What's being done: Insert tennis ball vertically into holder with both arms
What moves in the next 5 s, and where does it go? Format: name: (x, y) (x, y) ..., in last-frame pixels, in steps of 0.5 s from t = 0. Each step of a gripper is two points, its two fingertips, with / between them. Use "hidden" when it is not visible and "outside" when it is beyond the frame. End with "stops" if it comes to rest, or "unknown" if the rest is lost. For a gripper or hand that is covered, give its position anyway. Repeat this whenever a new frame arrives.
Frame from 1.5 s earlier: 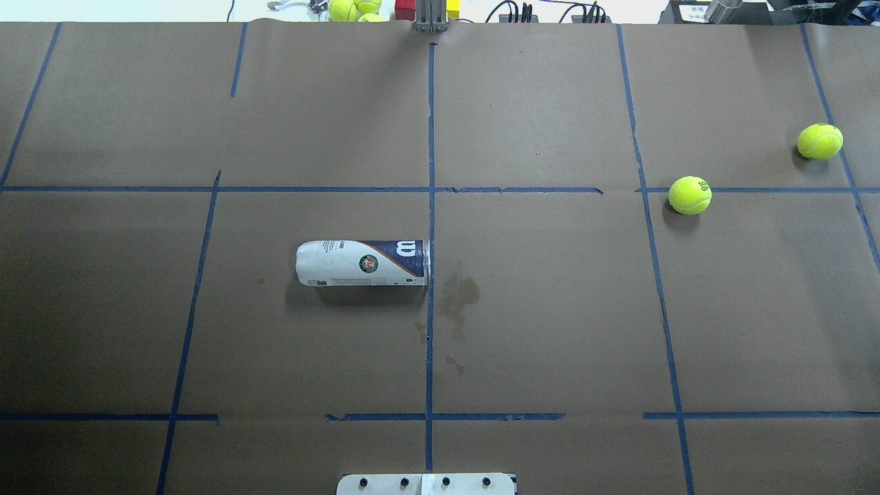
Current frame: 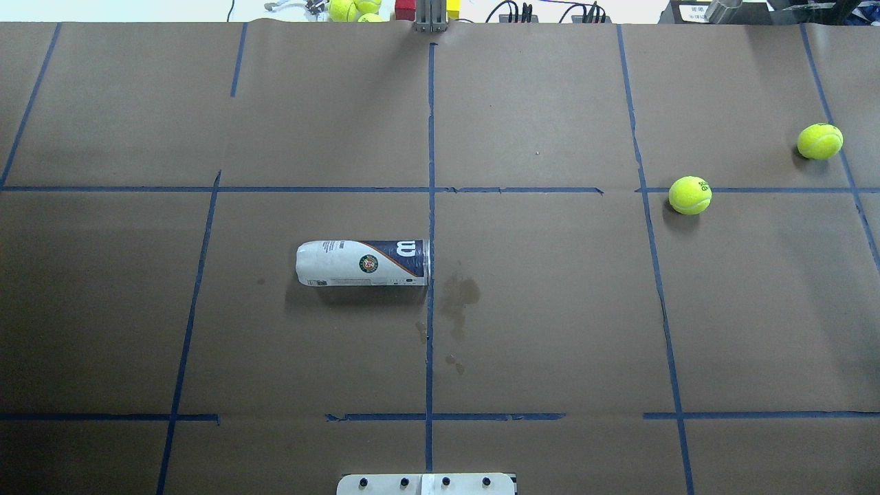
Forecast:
robot's left gripper: outside outside outside outside (92, 200)/(118, 225) (253, 209)/(274, 250) (354, 220)/(371, 271) (392, 201)/(405, 255) (410, 190)/(417, 243) (414, 222)/(419, 275) (417, 227)/(421, 281)

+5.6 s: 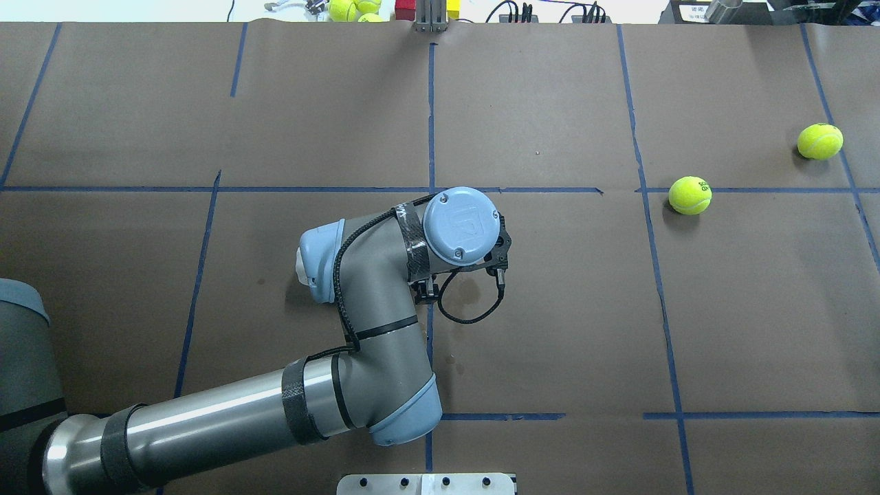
tennis ball can: (363, 263) (363, 263) (363, 263) (363, 262) (364, 260) (384, 257) hidden (472, 246) (486, 252) stops
robot's left gripper: (416, 233)/(418, 285) (413, 230)/(415, 281) (412, 235)/(413, 285) (410, 237)/(411, 287) (409, 244)/(410, 279) (433, 236)/(434, 264) (485, 210)/(492, 242) (495, 215)/(510, 245) (495, 222)/(511, 250) stops
robot's right gripper: outside outside outside outside outside outside outside (862, 182)/outside (732, 152)/(779, 156) (663, 160)/(709, 164) (670, 183)/(716, 186)

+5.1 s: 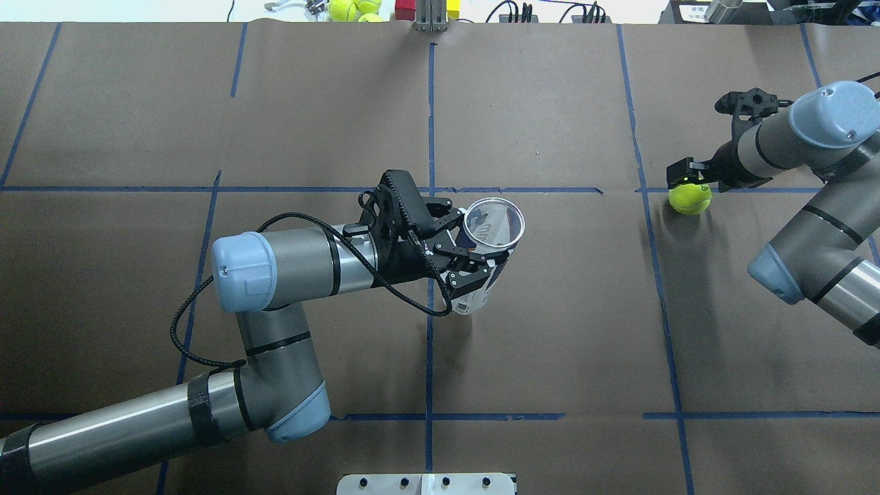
tennis ball can: (485, 254) (479, 254) (472, 255) (464, 255) (454, 253) (449, 257) (448, 259) stops
yellow tennis ball: (689, 195) (684, 187) (676, 174) (652, 166) (588, 169) (541, 192) (509, 203) (485, 213) (468, 237) (450, 261) (443, 271)
robot's left gripper: (490, 224)/(506, 252) (489, 222)/(505, 250) (479, 225)/(494, 254) (470, 228)/(484, 259) (461, 229)/(473, 263) (456, 232)/(468, 267) (451, 228)/(466, 273) stops
robot's right gripper: (668, 185)/(714, 188) (658, 202)/(701, 203) (660, 185)/(693, 185) (630, 164)/(667, 168) (558, 167)/(600, 179) (508, 191)/(553, 203) (480, 201)/(526, 212) (453, 204)/(500, 215) (428, 215)/(475, 225) (416, 228)/(465, 238) (426, 215)/(493, 230)

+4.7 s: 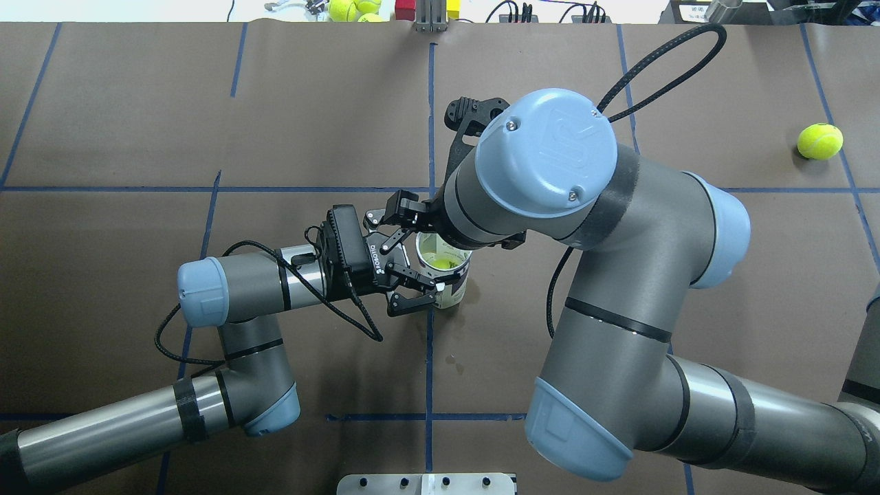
yellow tennis ball: (820, 142) (820, 142) (820, 142) (820, 142) (820, 142) (820, 142) (820, 142) (804, 128) (750, 111) (586, 159) (470, 199)
robot's right gripper: (409, 227)/(470, 240) (491, 197)/(556, 210) (692, 139)/(753, 137) (814, 93)/(865, 88) (831, 104)/(879, 97) (806, 131)/(852, 121) (798, 146)/(844, 135) (796, 146)/(828, 137) (728, 114)/(761, 113) (565, 151)/(603, 165) (436, 190)/(480, 209)

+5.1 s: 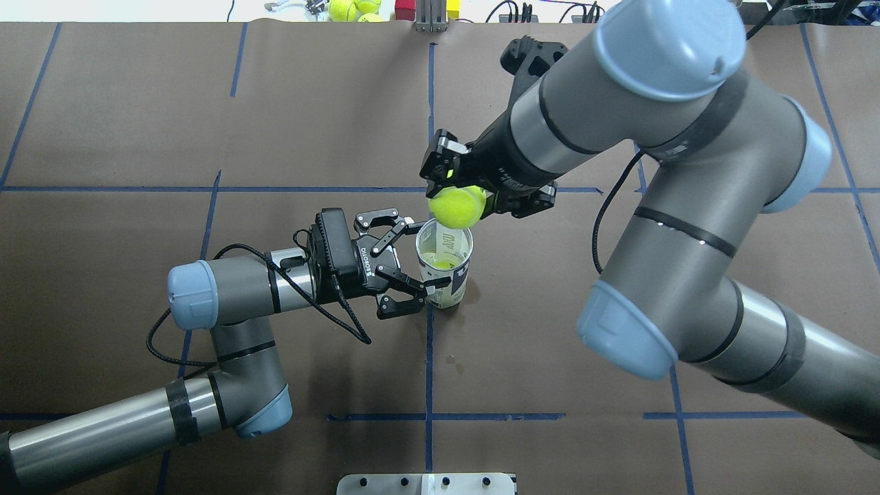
yellow tennis ball: (458, 203) (444, 223) (442, 252) (443, 264) stops
robot's left gripper: (436, 230)/(451, 279) (436, 230)/(452, 279) (436, 230)/(451, 279) (416, 232)/(431, 282) (381, 231)/(396, 283) (325, 172)/(349, 223) (281, 123)/(313, 166) (181, 98)/(221, 127) outside/(44, 85) outside outside
robot's right gripper: (432, 193)/(477, 212) (418, 213)/(462, 230) (412, 212)/(472, 234) (414, 203)/(477, 226) (460, 142)/(521, 169) (577, 98)/(635, 120) (701, 74)/(762, 76) (818, 84)/(873, 75) outside outside outside

